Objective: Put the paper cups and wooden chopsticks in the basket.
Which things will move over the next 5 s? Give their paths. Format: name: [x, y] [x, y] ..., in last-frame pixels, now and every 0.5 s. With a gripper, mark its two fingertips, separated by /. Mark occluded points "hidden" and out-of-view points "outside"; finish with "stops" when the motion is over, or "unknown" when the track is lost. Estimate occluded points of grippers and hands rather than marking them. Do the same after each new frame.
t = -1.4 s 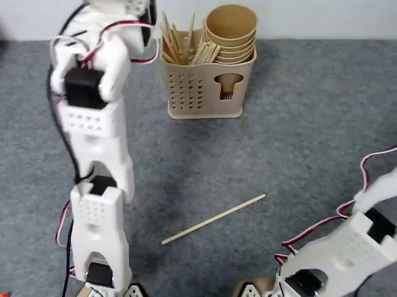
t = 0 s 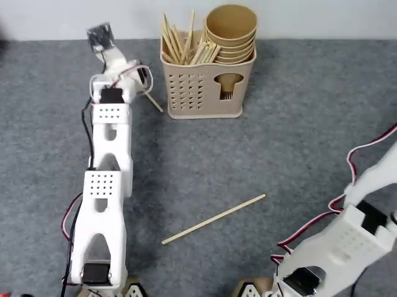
left gripper: [122, 69]/[139, 64] [124, 77]/[141, 75] [126, 85]/[142, 85] [127, 91]/[141, 92] [124, 85]/[128, 85] [104, 55]/[108, 55] [84, 5]/[89, 4] outside outside outside outside

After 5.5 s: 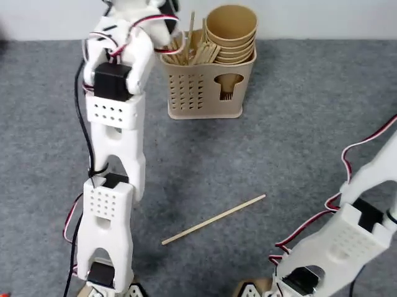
wooden chopstick: hidden hidden hidden [99, 68] [116, 66] [139, 64] [148, 50] [153, 33] [160, 21] [171, 26] [176, 31]
left gripper: outside outside [129, 2]/[136, 2] [100, 70]/[107, 70] [113, 82]/[120, 82] [137, 81]/[144, 82] [145, 63]/[152, 64] [150, 41]/[156, 41] [157, 24]/[162, 24] [169, 29]/[174, 29] [173, 32]/[181, 31]

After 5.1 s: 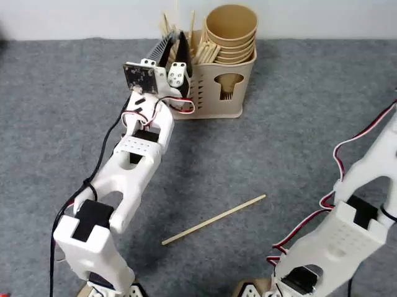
wooden chopstick: [214, 219] [214, 219] [214, 219] [214, 219] [214, 219] [214, 219] [214, 219] [214, 219] [218, 215] [243, 177] [243, 98]
left gripper: [173, 32]/[182, 31] [168, 33]/[180, 32] [118, 5]/[137, 5] [132, 60]/[150, 64] [161, 136]/[177, 143] [191, 212]/[203, 223] [200, 213]/[209, 226] [197, 220]/[204, 230] [203, 217]/[207, 223] [233, 180]/[236, 183] [238, 95]/[244, 97]

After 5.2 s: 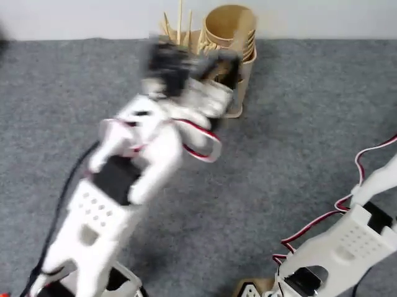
wooden chopstick: [179, 38] [179, 38] [179, 38] [181, 48] [183, 56] [184, 59] [184, 62] [185, 65] stops
wooden chopstick: [232, 62] hidden hidden hidden [163, 7] hidden hidden [176, 51] stops
left gripper: [230, 54]/[237, 56] [120, 0]/[127, 0] [136, 0]/[141, 0] [150, 2]/[155, 2] [161, 4]/[167, 4] [158, 5]/[172, 4] [156, 6]/[177, 4] [96, 2]/[127, 1] [62, 53]/[96, 48] [79, 111]/[107, 107] [95, 145]/[120, 141]
right gripper: outside outside outside outside outside outside outside [354, 77]/[377, 85] [345, 74]/[370, 81] [316, 118]/[344, 123] [282, 160]/[311, 163]

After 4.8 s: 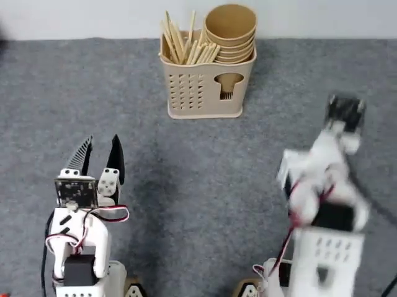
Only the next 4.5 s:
left gripper: [92, 135]/[116, 134] [100, 159]/[125, 152] [82, 193]/[108, 189] [84, 203]/[107, 204] [113, 207]/[135, 213] stops
right gripper: [293, 164]/[323, 168] [267, 153]/[293, 154] [251, 207]/[277, 207] [251, 215]/[277, 214] stops

